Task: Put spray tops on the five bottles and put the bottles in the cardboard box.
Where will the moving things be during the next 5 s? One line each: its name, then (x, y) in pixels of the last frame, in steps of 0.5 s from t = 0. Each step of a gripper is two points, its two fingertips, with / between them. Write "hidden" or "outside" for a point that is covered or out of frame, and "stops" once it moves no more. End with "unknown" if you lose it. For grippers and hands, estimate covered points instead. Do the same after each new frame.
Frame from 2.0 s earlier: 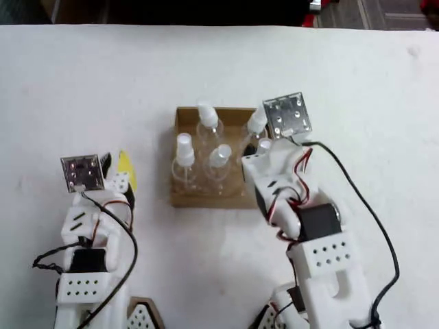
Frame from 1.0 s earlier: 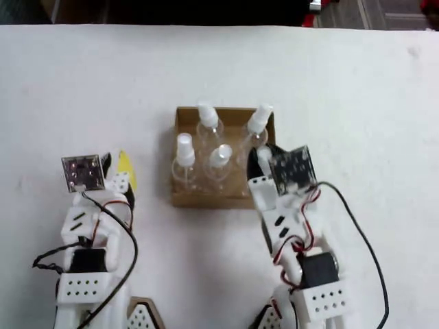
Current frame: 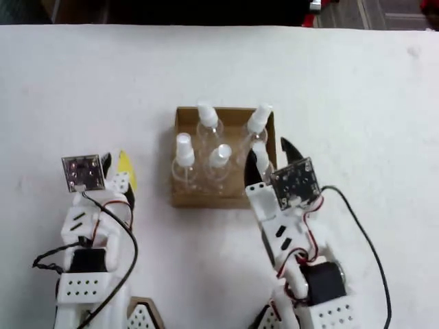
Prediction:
left gripper: (109, 152)/(122, 150) (106, 153)/(114, 152) (99, 158)/(103, 158) (73, 180)/(79, 180) (47, 201)/(54, 202) (36, 210)/(43, 211) (80, 166)/(85, 167) (98, 169)/(103, 169) (116, 198)/(120, 198) (120, 209)/(124, 209) (121, 212)/(125, 212)
right gripper: (251, 149)/(281, 137) (290, 132)/(308, 126) (322, 126)/(331, 126) (333, 164)/(342, 164) (343, 203)/(354, 202) (344, 225)/(355, 224) (306, 180)/(313, 179) (291, 179)/(297, 180) (287, 193)/(291, 191) (283, 210)/(287, 208) (283, 220)/(287, 218)

